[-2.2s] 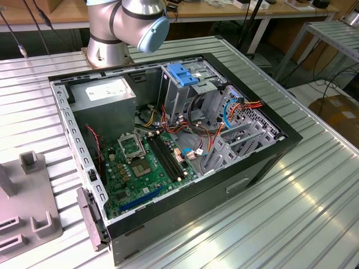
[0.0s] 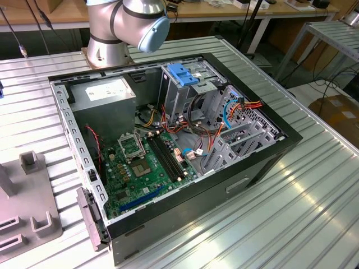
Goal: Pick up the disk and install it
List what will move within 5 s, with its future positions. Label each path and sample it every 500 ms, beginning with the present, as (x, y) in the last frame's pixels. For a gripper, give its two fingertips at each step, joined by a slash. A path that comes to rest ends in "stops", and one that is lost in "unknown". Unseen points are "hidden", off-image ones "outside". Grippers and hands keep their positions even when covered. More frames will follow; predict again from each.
hard disk in blue caddy: (1, 89) (1, 85) (2, 81) (2, 77) (2, 73) (3, 69) (3, 65) (3, 62) (4, 59) (4, 55) (4, 52)

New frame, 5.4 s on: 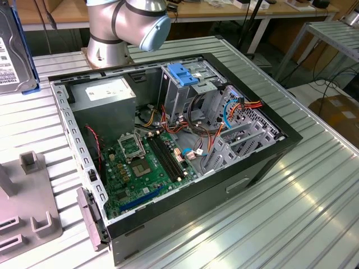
hard disk in blue caddy: (4, 49) (5, 48) (6, 48) (6, 47) (7, 47) (7, 46) (8, 45) (9, 45) (10, 45) (11, 44) (13, 44)

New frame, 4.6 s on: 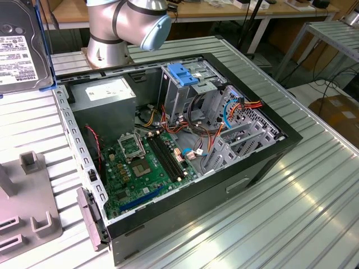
hard disk in blue caddy: (11, 44) (13, 44) (15, 44) (17, 44) (19, 44) (21, 44) (22, 43) (24, 43) (25, 43) (29, 44) (32, 44)

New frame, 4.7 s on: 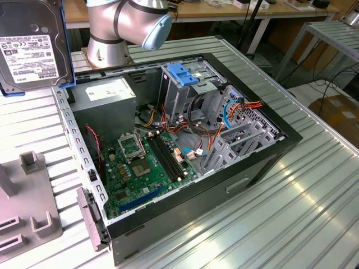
hard disk in blue caddy: (30, 44) (34, 44) (37, 44) (40, 44) (42, 44) (43, 44) (45, 44) (47, 44) (49, 43) (52, 43) (53, 43)
gripper: outside outside (1, 19)/(3, 30) (5, 19)/(7, 30) (7, 19)/(9, 30) (10, 20)/(12, 30) (11, 20)/(14, 30) (15, 20)/(17, 29) (18, 19)/(21, 29) (21, 19)/(24, 29) (23, 19)/(26, 29)

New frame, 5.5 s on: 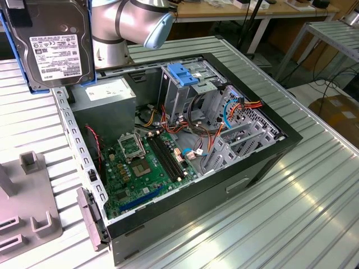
hard disk in blue caddy: (54, 43) (56, 43) (58, 43) (60, 43) (63, 43) (65, 43) (68, 44) (69, 45) (70, 45) (72, 45) (74, 47)
gripper: (25, 19)/(28, 29) (27, 19)/(31, 29) (29, 19)/(32, 29) (31, 19)/(35, 29) (34, 19)/(37, 29) (38, 20)/(42, 29) (42, 20)/(45, 30) (43, 21)/(47, 31) (45, 21)/(48, 31) stops

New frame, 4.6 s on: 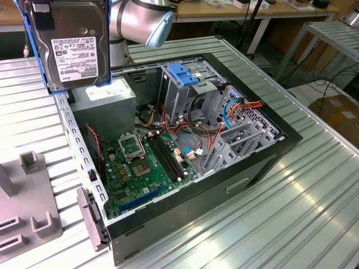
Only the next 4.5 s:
hard disk in blue caddy: (72, 45) (74, 47) (81, 47) (95, 47) (109, 46) (123, 46) (134, 45) stops
gripper: (46, 21)/(50, 31) (47, 22)/(51, 31) (53, 25)/(57, 35) (78, 25)/(83, 34) (97, 24)/(103, 34) (112, 24)/(118, 33) stops

